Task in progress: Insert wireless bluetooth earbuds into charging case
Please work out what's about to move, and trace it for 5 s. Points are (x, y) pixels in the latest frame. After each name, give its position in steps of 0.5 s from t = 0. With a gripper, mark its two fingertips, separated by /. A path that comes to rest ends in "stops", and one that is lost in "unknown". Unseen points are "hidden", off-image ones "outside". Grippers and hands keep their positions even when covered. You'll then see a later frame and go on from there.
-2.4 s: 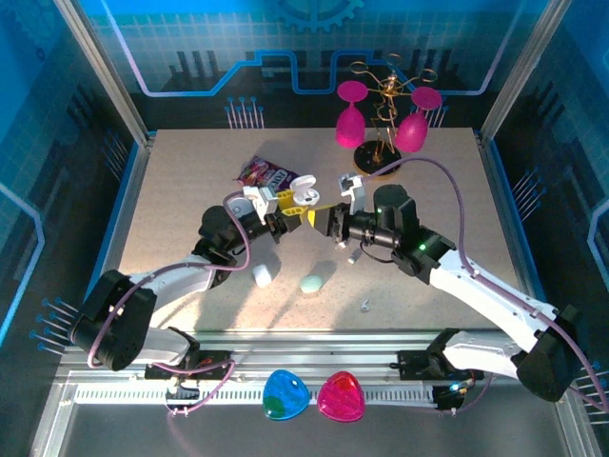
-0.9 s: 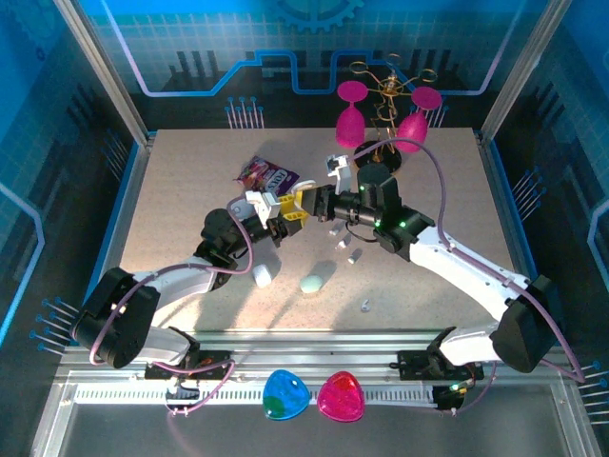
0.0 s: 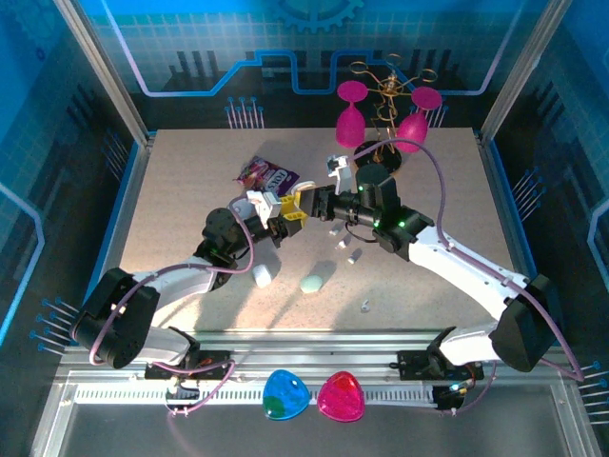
white charging case: (304, 195) (306, 198) (310, 208) hidden hidden hidden hidden hidden hidden hidden hidden
robot's left gripper: (302, 201)/(307, 210) (303, 203)/(309, 212) (307, 211)/(311, 221) (307, 210)/(311, 220) (308, 210)/(312, 219) (308, 210)/(312, 220) (308, 210)/(312, 219) (306, 206)/(314, 221) (298, 213)/(314, 243) (297, 217)/(312, 248) (297, 225)/(311, 255)
robot's right gripper: (298, 191)/(306, 191) (310, 186)/(322, 184) (315, 185)/(325, 184) (320, 196)/(330, 195) (319, 205)/(345, 201) (304, 208)/(330, 202) (303, 210)/(325, 205) (305, 209)/(322, 205) (353, 210)/(370, 211) (363, 209)/(379, 211) (359, 213)/(385, 215)

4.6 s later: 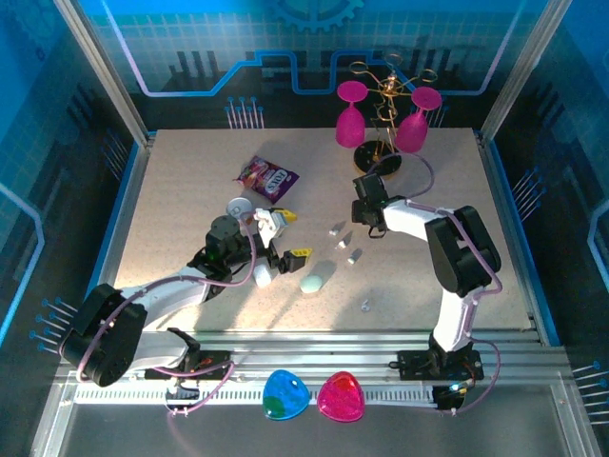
mint green charging case: (311, 284) (311, 284) (311, 284) (309, 280) (312, 271) (325, 243) (329, 246) (330, 245) (333, 227) stops
robot's left gripper: (297, 217)/(312, 248) (301, 232)/(313, 264) (305, 259)/(314, 287) (308, 273)/(313, 287) (310, 266)/(314, 278) (326, 238)/(330, 251) (331, 242)/(334, 255) (331, 229)/(338, 256) (333, 217)/(341, 240) (334, 220)/(339, 235) (335, 223)/(339, 235)
robot's right gripper: (362, 209)/(378, 211) (360, 211)/(388, 213) (365, 219)/(393, 220) (365, 220)/(393, 221) (361, 222)/(387, 225) (336, 242)/(346, 251) (335, 242)/(338, 247) (338, 239)/(339, 242) (344, 222)/(343, 226) (345, 222)/(343, 225) (348, 218)/(343, 229)

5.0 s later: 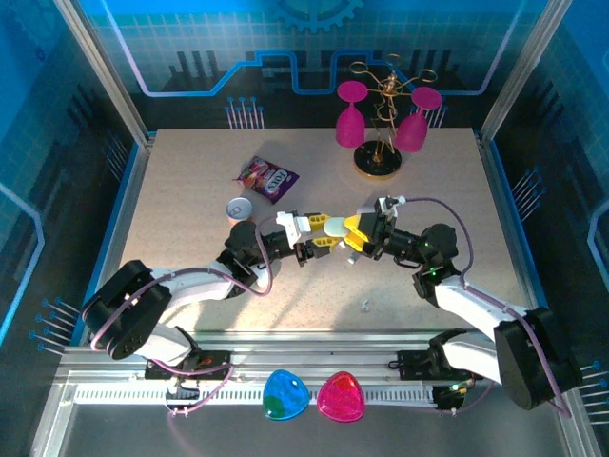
mint green charging case: (337, 228) (332, 226) (333, 230) (332, 233) (331, 233) (330, 232) (323, 228) stops
robot's left gripper: (335, 222)/(339, 235) (330, 224)/(333, 235) (332, 231)/(334, 242) (331, 232)/(333, 243) (331, 235)/(332, 247) (328, 232)/(329, 244) (318, 227)/(320, 239) stops
robot's right gripper: (347, 218)/(343, 229) (350, 221)/(361, 216) (339, 237)/(357, 222) (341, 230)/(361, 215) (342, 222)/(364, 209) (349, 223)/(373, 206) (368, 226)/(394, 226) (358, 250)/(378, 251) (345, 261)/(365, 260) (332, 260)/(348, 258) (332, 253)/(350, 251)

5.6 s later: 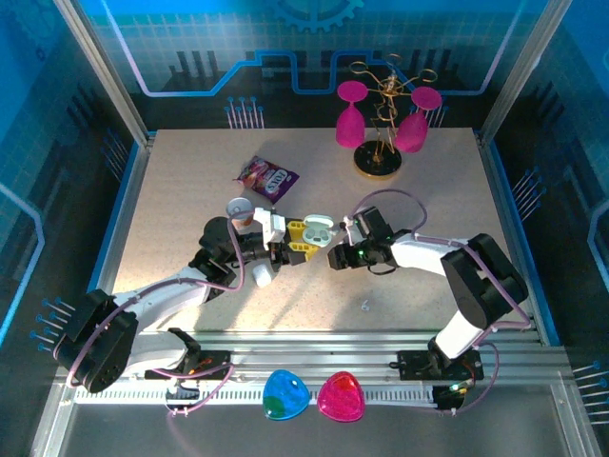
robot's right gripper: (332, 258)/(347, 256) (336, 262)/(347, 260) (337, 263)/(348, 261) (331, 257)/(344, 255) (335, 264)/(345, 262) (337, 263)/(343, 262) (338, 264)/(343, 263) (346, 255)/(350, 254) (388, 248)/(391, 248) (388, 245)/(391, 245) (391, 242)/(394, 242)

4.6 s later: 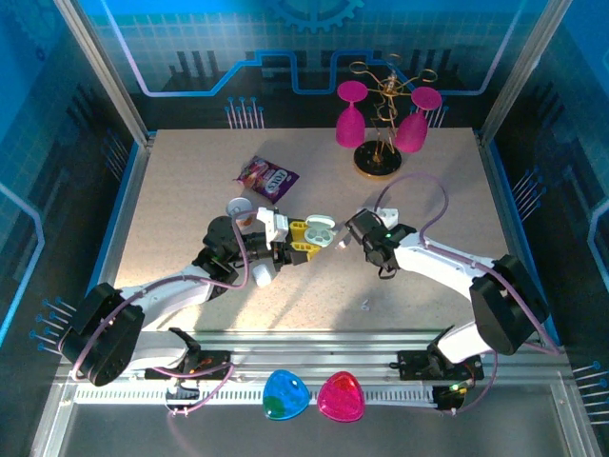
mint green charging case: (320, 231) (320, 231) (322, 225) (326, 222) (327, 222) (328, 224) (328, 223) (326, 221) (322, 221) (317, 220) (311, 220)
robot's left gripper: (318, 231)/(319, 244) (318, 231)/(320, 243) (319, 225)/(323, 236) (323, 222)/(327, 232) (326, 225)/(330, 235) (326, 225)/(331, 236) (326, 224)/(330, 235) (326, 222)/(330, 233) (325, 220)/(330, 231) (317, 220)/(322, 230) (308, 220)/(314, 231)
robot's right gripper: (387, 243)/(390, 243) (392, 241)/(394, 241) (385, 231)/(388, 231) (351, 221)/(353, 221) (328, 219)/(330, 219) (324, 219)/(326, 219) (324, 220)/(326, 220) (322, 220)/(329, 220) (323, 221)/(340, 220) (349, 225)/(366, 225) (349, 234)/(364, 237)

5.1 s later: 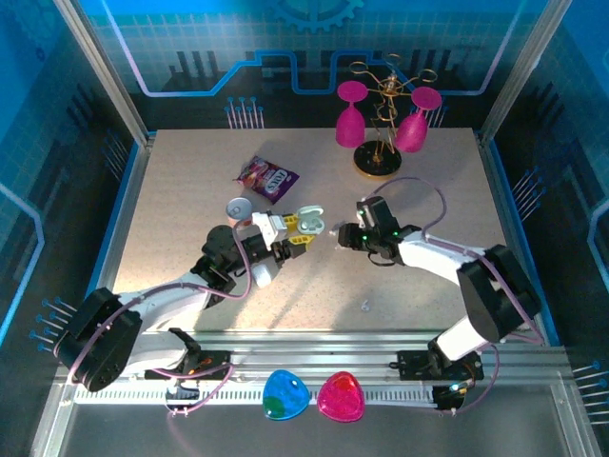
robot's right gripper: (344, 232)/(356, 234) (335, 228)/(344, 231) (332, 228)/(340, 232) (330, 226)/(335, 229) (329, 225)/(333, 227) (329, 225)/(334, 227) (329, 225)/(332, 227) (339, 218)/(343, 219) (341, 218)/(345, 217) (325, 219)/(330, 218) (321, 218)/(325, 217)

